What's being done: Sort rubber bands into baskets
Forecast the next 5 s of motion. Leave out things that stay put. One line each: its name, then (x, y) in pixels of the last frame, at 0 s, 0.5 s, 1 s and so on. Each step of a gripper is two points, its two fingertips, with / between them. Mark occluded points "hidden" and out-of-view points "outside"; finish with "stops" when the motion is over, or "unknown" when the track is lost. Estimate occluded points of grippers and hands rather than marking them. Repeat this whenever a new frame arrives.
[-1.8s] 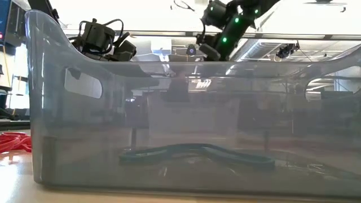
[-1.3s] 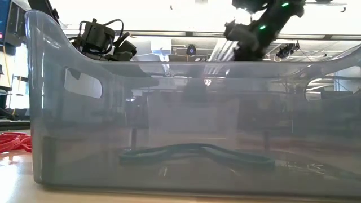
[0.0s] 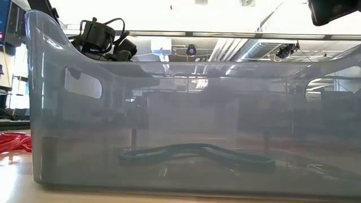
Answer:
robot's right gripper: outside outside outside outside (325, 58)/(325, 58) (245, 68)/(245, 68) (211, 75)/(211, 75) (211, 95)/(211, 95) (206, 99)/(206, 99) (204, 106)/(205, 106) (200, 105)/(206, 106)

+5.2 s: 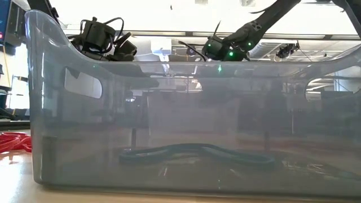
robot's right gripper: (201, 105)/(206, 106) (200, 91)/(200, 91) (189, 86)/(189, 86) (203, 81)/(203, 81) (213, 75)/(213, 75) (214, 77)/(214, 78) (212, 76)/(213, 77) (222, 92)/(222, 93) (237, 109)/(239, 109) (238, 120)/(239, 120) (232, 124)/(232, 122)

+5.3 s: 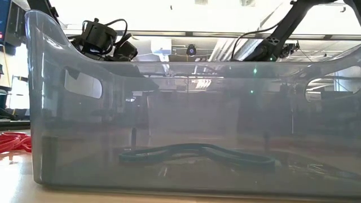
thin green rubber band: hidden hidden hidden hidden (238, 43) (241, 29) (231, 69) (224, 102) (230, 82) (239, 50) (228, 92)
robot's right gripper: (235, 132)/(235, 131) (239, 131)/(239, 131) (238, 100)/(238, 100) (240, 62)/(240, 62) (239, 10)/(239, 10) outside (231, 41)/(231, 41) (225, 74)/(225, 74) (214, 37)/(214, 37) outside (229, 50)/(229, 50)

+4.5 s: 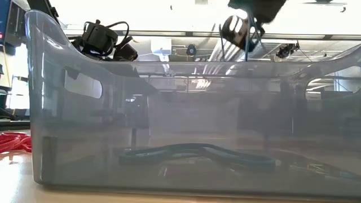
thin green rubber band: (240, 48) (227, 95) (230, 109) (232, 118) (233, 125) stops
robot's right gripper: (237, 3)/(237, 3) (229, 52)/(229, 52) (227, 65)/(227, 65) (237, 41)/(232, 57) (247, 15)/(247, 15) (257, 70)/(257, 70) (249, 98)/(249, 98) (253, 113)/(255, 114) (259, 129)/(261, 130) (253, 125)/(255, 125) (259, 132)/(259, 132)

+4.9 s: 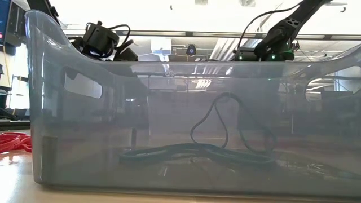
green rubber band: hidden hidden hidden (259, 65) (257, 17) (234, 23) (220, 67) (217, 153) (214, 165) stops
robot's left gripper: (156, 88)/(156, 88) (156, 89)/(156, 89) (156, 90)/(156, 90) (156, 90)/(156, 90) (156, 90)/(156, 90) (155, 88)/(155, 88) (145, 82)/(145, 82) (145, 85)/(145, 85) stops
robot's right gripper: (257, 128)/(257, 128) (259, 134)/(259, 134) (255, 105)/(255, 105) (255, 48)/(255, 48) outside (224, 1)/(224, 1) (216, 27)/(216, 27) outside/(207, 24) (235, 15)/(235, 16) (262, 78)/(262, 78) (269, 121)/(270, 121)

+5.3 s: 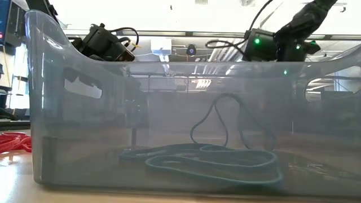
green rubber band: hidden hidden hidden hidden (237, 70) (246, 97) (240, 138) (238, 152) stops
robot's left gripper: (148, 87)/(148, 87) (147, 87)/(147, 87) (147, 87)/(147, 87) (148, 87)/(147, 87) (147, 87)/(147, 87) (147, 86)/(147, 86) (148, 88)/(148, 88) (137, 70)/(137, 70) (107, 45)/(107, 45) (57, 51)/(57, 51) (7, 78)/(6, 77)
robot's right gripper: (264, 131)/(265, 131) (264, 133)/(264, 133) (261, 86)/(261, 86) (237, 5)/(237, 5) (232, 45)/(232, 45) (237, 64)/(237, 64) (253, 71)/(249, 81) (240, 43)/(239, 44) (221, 64)/(221, 64) (231, 64)/(231, 64) (237, 54)/(237, 54)

